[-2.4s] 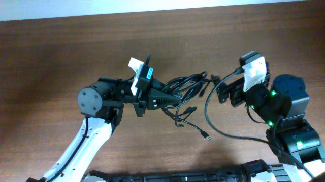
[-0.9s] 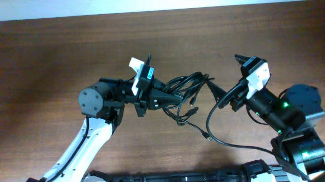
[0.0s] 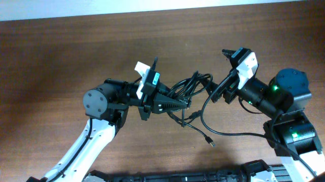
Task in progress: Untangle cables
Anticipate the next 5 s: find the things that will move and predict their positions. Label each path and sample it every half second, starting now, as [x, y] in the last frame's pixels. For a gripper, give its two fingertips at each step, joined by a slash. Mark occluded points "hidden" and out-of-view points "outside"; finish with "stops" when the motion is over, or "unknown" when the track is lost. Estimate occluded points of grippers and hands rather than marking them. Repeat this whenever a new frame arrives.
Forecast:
tangled black cable bundle: [189, 98] [192, 87] [196, 84] [189, 87] [180, 86] [173, 76] [180, 63] [198, 63] [207, 65] stops
robot's left gripper: [188, 105]/[187, 106] [189, 97]/[189, 98] [191, 96]/[190, 97] [188, 113]/[187, 114] [170, 76]/[170, 77] [167, 81]/[168, 82] [186, 58]/[187, 59] [194, 71]/[195, 72] [204, 79]/[204, 80] [205, 68]/[209, 85] [196, 57]/[208, 76]
robot's right gripper: [198, 76]/[221, 52] [206, 60]/[236, 41] [228, 45]/[264, 35] [272, 31]/[313, 38] [214, 80]/[241, 67] [202, 82]/[225, 68] [206, 81]/[230, 71] [209, 64]/[220, 67] [211, 64]/[214, 66] [212, 63]/[212, 63] [211, 64]/[211, 64]

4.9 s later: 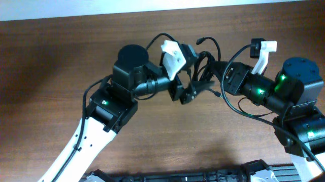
tangled black cable bundle: [206, 67] [206, 66] [210, 67] [214, 68] [215, 67] [210, 63] [202, 59] [196, 60] [200, 65] [206, 67] [204, 68]
robot's left gripper: [200, 57]/[214, 83] [198, 65]/[206, 77] [198, 65]/[203, 70] [206, 71]/[207, 72] [208, 76]/[209, 77] [208, 72]/[208, 74] [192, 58]/[192, 59] [194, 57]/[194, 58] [199, 61]/[198, 71] [188, 60]/[197, 73] [197, 65]/[207, 74]
robot's right gripper: [211, 64]/[211, 64] [211, 62]/[211, 62] [210, 62]/[210, 62] [210, 62]/[210, 62] [205, 63]/[212, 62] [207, 56]/[207, 56] [205, 54]/[205, 54] [209, 61]/[209, 61] [209, 62]/[209, 62] [207, 60]/[207, 60] [206, 61]/[206, 61]

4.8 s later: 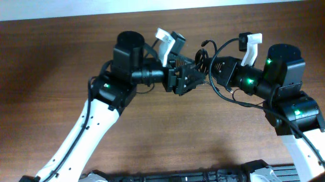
tangled black cable bundle: [206, 66] [204, 69] [203, 69] [202, 70] [203, 69] [203, 68] [202, 63] [199, 63] [196, 61] [193, 59] [191, 58]
robot's left gripper: [195, 64]/[206, 76] [195, 63]/[203, 69] [193, 61]/[201, 67] [189, 61]/[195, 65] [189, 63]/[194, 66] [198, 68]/[198, 68] [195, 65]/[195, 65] [189, 57]/[189, 57] [198, 66]/[198, 66] [194, 68]/[194, 68] [189, 66]/[189, 66]
robot's right gripper: [206, 61]/[206, 61] [206, 61]/[206, 61] [206, 61]/[206, 61] [205, 60]/[206, 60] [206, 60]/[206, 60] [206, 60]/[206, 60] [199, 65]/[209, 65] [198, 64]/[208, 64] [199, 68]/[210, 68] [208, 65]/[221, 67] [210, 68]/[223, 71]

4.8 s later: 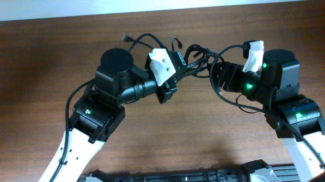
tangled black cable bundle: [192, 58] [189, 60] [186, 68] [184, 60] [182, 52] [179, 51] [189, 62] [186, 54] [184, 52] stops
robot's left gripper: [194, 69]/[194, 69] [183, 65]/[183, 65] [180, 72]/[180, 72] [176, 75]/[176, 75] [181, 66]/[181, 66] [168, 39]/[168, 39] [183, 55]/[183, 55] [178, 40]/[178, 40] [187, 52]/[187, 52] [191, 52]/[191, 52] [178, 59]/[178, 59]
robot's right gripper: [209, 66]/[223, 69] [209, 69]/[222, 72] [193, 70]/[203, 69] [193, 65]/[204, 63] [193, 76]/[204, 77] [194, 78]/[205, 78] [194, 57]/[203, 57] [191, 64]/[199, 63] [190, 53]/[199, 57] [190, 51]/[201, 57] [193, 54]/[204, 61]

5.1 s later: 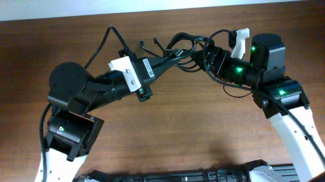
tangled black cable bundle: [183, 52] [175, 60] [174, 76] [181, 83] [189, 86] [189, 78] [185, 60] [176, 67] [180, 69] [187, 77] [193, 82]
robot's left gripper: [178, 59]/[178, 59] [167, 48]/[167, 48] [169, 66]/[169, 66] [174, 78]/[174, 78] [184, 81]/[184, 81] [188, 78]/[186, 95] [166, 55]/[180, 91] [131, 54]/[161, 66] [125, 64]/[155, 71] [162, 60]/[180, 90] [169, 53]/[183, 83]
robot's right gripper: [193, 55]/[204, 62] [192, 64]/[205, 69] [187, 66]/[197, 65] [199, 58]/[207, 61] [194, 70]/[199, 75] [193, 70]/[194, 70] [196, 50]/[196, 50] [190, 58]/[190, 57] [190, 55]/[190, 54] [190, 55]/[190, 53] [190, 61]/[190, 58]

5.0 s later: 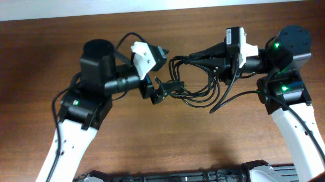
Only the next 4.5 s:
tangled black cable bundle: [193, 82] [192, 84] [164, 65] [177, 69] [177, 72] [166, 60] [164, 58] [173, 56] [197, 73] [204, 76]
robot's left gripper: [169, 53]/[183, 83] [187, 68]/[187, 69] [157, 51]/[157, 51] [169, 54]/[169, 54] [170, 59]/[171, 59] [146, 52]/[146, 52] [140, 51]/[140, 50] [164, 45]/[164, 45] [194, 64]/[194, 64] [159, 60]/[181, 69]
robot's right gripper: [190, 61]/[190, 58] [190, 60]/[190, 59] [189, 67]/[202, 52] [201, 82]/[219, 67] [201, 79]/[201, 79] [211, 81]/[211, 81] [208, 94]/[225, 77] [204, 102]/[221, 84] [205, 85]/[216, 78] [211, 75]/[211, 75]

